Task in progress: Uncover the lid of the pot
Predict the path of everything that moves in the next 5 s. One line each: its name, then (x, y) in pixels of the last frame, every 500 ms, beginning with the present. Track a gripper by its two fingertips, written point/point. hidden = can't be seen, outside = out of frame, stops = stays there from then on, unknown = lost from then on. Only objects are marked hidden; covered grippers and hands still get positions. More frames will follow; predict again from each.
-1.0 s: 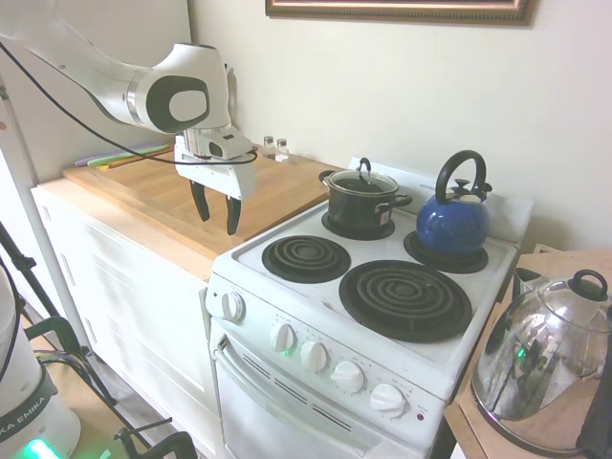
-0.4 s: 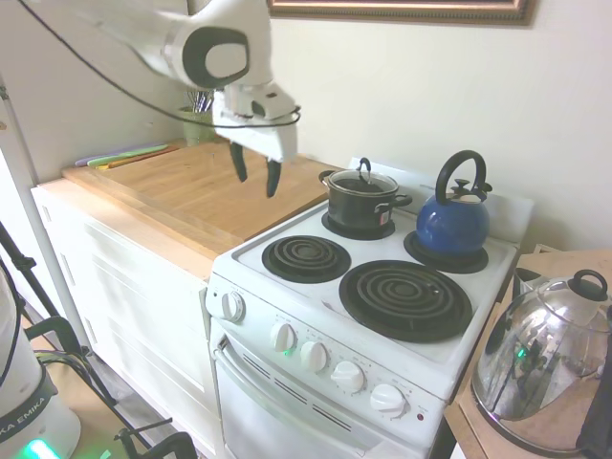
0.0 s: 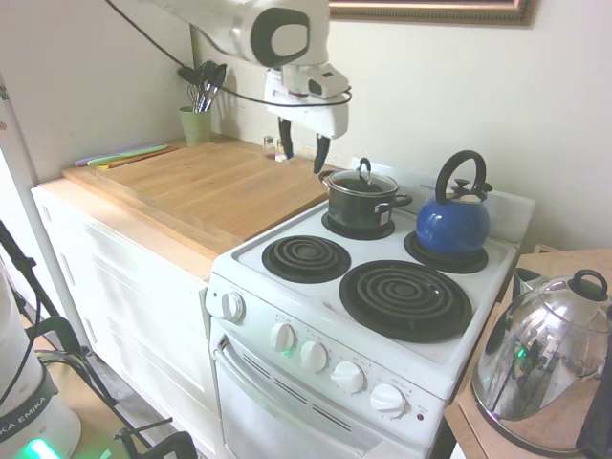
glass pot lid with black handle: (363, 180) (363, 180) (363, 180) (363, 180) (363, 180) (364, 180) (365, 179) (366, 179) (362, 163) (323, 144) (254, 147)
gripper: (315, 169)/(289, 156) (358, 147)/(330, 135) (383, 153)/(351, 143) (390, 153)/(357, 147) (387, 163)/(355, 158) (381, 161)/(353, 157) (375, 165)/(361, 163) (368, 164)/(366, 163) (373, 147)/(373, 147) (327, 104)/(326, 104) (251, 124)/(251, 124)

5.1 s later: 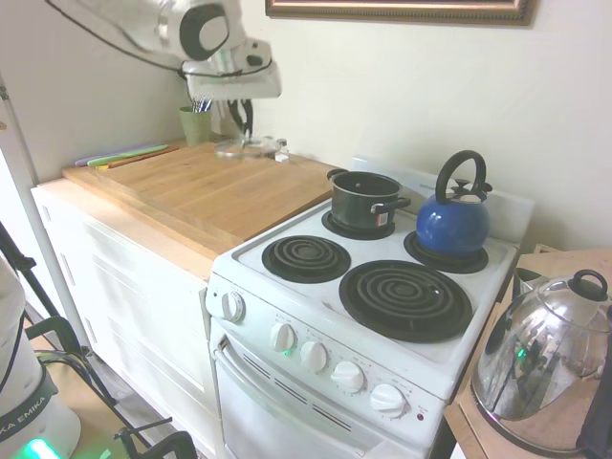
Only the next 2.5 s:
glass pot lid with black handle: (245, 147) (218, 176) (214, 184) (218, 190) (222, 192) (223, 193)
gripper: (245, 133)/(244, 133) (216, 158)/(216, 158) (215, 167)/(215, 167) (219, 173)/(219, 173) (223, 175)/(223, 175) (228, 173)/(221, 173)

